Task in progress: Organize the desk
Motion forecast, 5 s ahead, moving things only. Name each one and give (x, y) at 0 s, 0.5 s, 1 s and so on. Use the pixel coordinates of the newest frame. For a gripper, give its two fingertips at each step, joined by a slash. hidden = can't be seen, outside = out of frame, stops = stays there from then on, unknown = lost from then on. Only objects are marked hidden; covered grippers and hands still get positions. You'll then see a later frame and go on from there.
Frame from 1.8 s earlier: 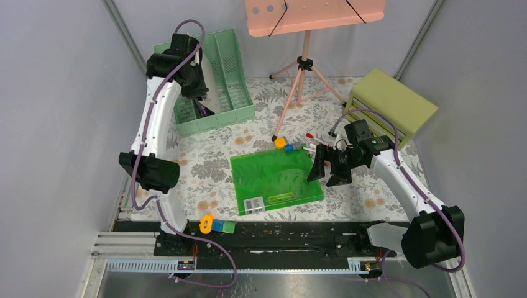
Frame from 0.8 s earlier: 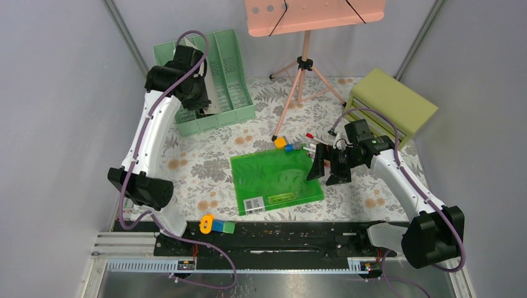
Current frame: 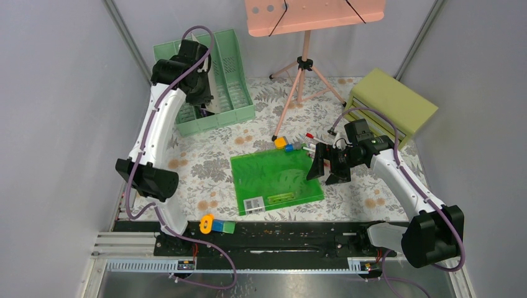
white binder: (207, 76) (208, 75) (210, 74) (210, 73) (210, 72) (209, 72) (214, 72) (222, 70) stops
robot's left gripper: (204, 103)/(207, 103) (205, 99)/(208, 99) (207, 98)/(209, 98) (192, 99)/(216, 96) (198, 93)/(212, 91) (203, 85)/(207, 85) (195, 87)/(218, 82) (184, 90)/(210, 82) (198, 156)/(219, 146) (216, 185)/(231, 170) (228, 194)/(244, 182)

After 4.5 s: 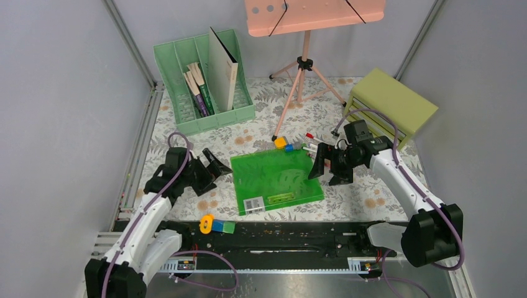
green plastic folder: (276, 180) (276, 180) (276, 180) (276, 180) (275, 173) (274, 163) (266, 157) (257, 149) (258, 141) (257, 135) (255, 141)
blue and grey block: (293, 147) (293, 147) (293, 147) (294, 147) (296, 142) (298, 135) stops
robot's left gripper: (216, 185)/(231, 170) (228, 194)/(244, 182) (231, 199)/(250, 188) (238, 196)/(254, 186) (239, 184)/(253, 176) (249, 174)/(255, 170) (247, 166)/(247, 166) (239, 162)/(239, 162) (242, 157)/(242, 156) (238, 153)/(238, 153) (228, 157)/(241, 150)
robot's right gripper: (309, 177)/(328, 183) (314, 176)/(334, 185) (313, 184)/(331, 193) (311, 186)/(322, 193) (312, 188)/(321, 194) (307, 189)/(315, 196) (305, 180)/(317, 190) (302, 163)/(315, 173) (289, 175)/(299, 189) (288, 153)/(289, 166) (292, 150)/(292, 150)

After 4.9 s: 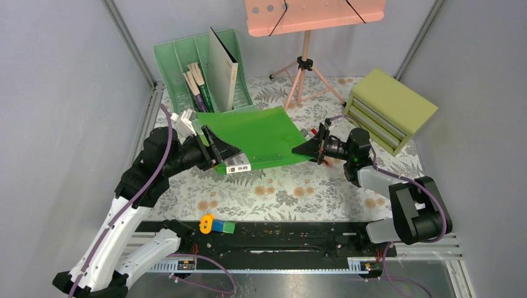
green plastic folder: (254, 140) (258, 150) (261, 144) (261, 139) (259, 134) (255, 131) (245, 133) (229, 151) (211, 156) (204, 134) (207, 99)
robot's left gripper: (231, 155)/(241, 150) (198, 166)/(220, 155) (209, 172)/(227, 159) (222, 165)/(233, 153) (228, 148)/(231, 143) (228, 139)/(228, 139) (219, 141)/(220, 141) (210, 155)/(211, 155) (192, 161)/(193, 161) (192, 137)/(193, 137) (194, 103)/(194, 103)
robot's right gripper: (292, 151)/(292, 151) (294, 152)/(294, 152) (298, 152)/(298, 152) (300, 142)/(300, 142) (301, 143)/(301, 143) (300, 141)/(301, 146) (300, 149)/(307, 159) (301, 155)/(312, 166) (302, 159)/(314, 169) (302, 161)/(315, 171) (302, 163)/(316, 173)

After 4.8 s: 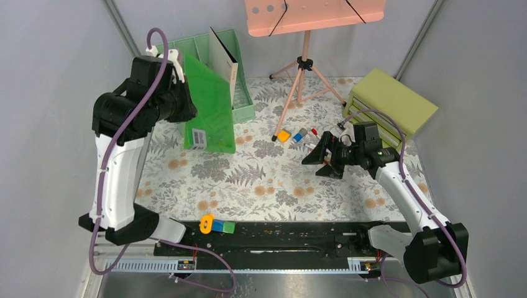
green plastic folder: (208, 106) (203, 82) (202, 63) (209, 67) (214, 72) (213, 75) (216, 79) (219, 82) (222, 81) (223, 76) (219, 67)
robot's left gripper: (195, 110)/(196, 110) (190, 90)/(190, 90) (190, 69)/(191, 69) (196, 69)/(197, 69) (204, 72)/(204, 72) (207, 75)/(212, 74) (198, 83)/(222, 79) (203, 115)/(227, 111) (213, 120)/(231, 119) (220, 122)/(222, 122) (218, 103)/(218, 103)
robot's right gripper: (302, 162)/(315, 173) (302, 164)/(316, 175) (303, 166)/(317, 177) (303, 166)/(317, 177) (303, 168)/(317, 179) (303, 169)/(317, 180) stops

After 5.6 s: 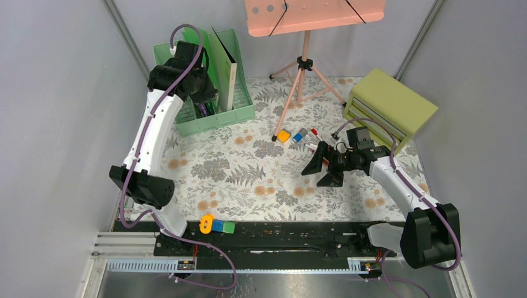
green plastic folder: (203, 70) (203, 75) (204, 76) (211, 76) (221, 79) (223, 80) (222, 80) (227, 79) (228, 78) (225, 80) (222, 81)
robot's left gripper: (214, 98)/(215, 97) (218, 109)/(219, 108) (218, 106)/(218, 106) (216, 102)/(226, 95) (214, 89)/(225, 79) (186, 94)/(205, 82) (183, 115)/(204, 107) (189, 158)/(210, 151) (190, 179)/(211, 172) (183, 152)/(206, 148) (192, 130)/(214, 128)
robot's right gripper: (302, 173)/(316, 184) (302, 173)/(316, 184) (301, 163)/(319, 165) (276, 146)/(296, 136) (259, 140)/(279, 132) (238, 120)/(257, 115) (237, 108)/(238, 108) (243, 106)/(243, 106) (242, 107)/(242, 107) (231, 110)/(238, 108) (222, 118)/(240, 117)

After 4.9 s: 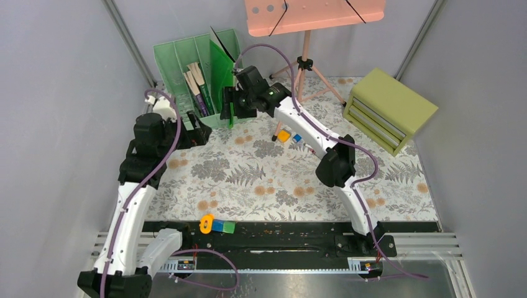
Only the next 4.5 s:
green plastic folder: (222, 82) (223, 80) (222, 79) (219, 76) (215, 75) (211, 74) stops
robot's left gripper: (189, 131)/(211, 128) (211, 125)/(233, 126) (222, 126)/(240, 126) (229, 122)/(229, 122) (220, 98)/(220, 98) (214, 89)/(214, 89) (214, 89)/(217, 87) (207, 87)/(220, 80) (212, 101)/(215, 100) (210, 87)/(210, 87)
robot's right gripper: (221, 118)/(238, 117) (240, 119)/(262, 118) (286, 146)/(308, 146) (290, 162)/(312, 162) (291, 169)/(313, 169) (293, 175)/(315, 175) (293, 177)/(315, 177) (294, 180)/(315, 180) stops

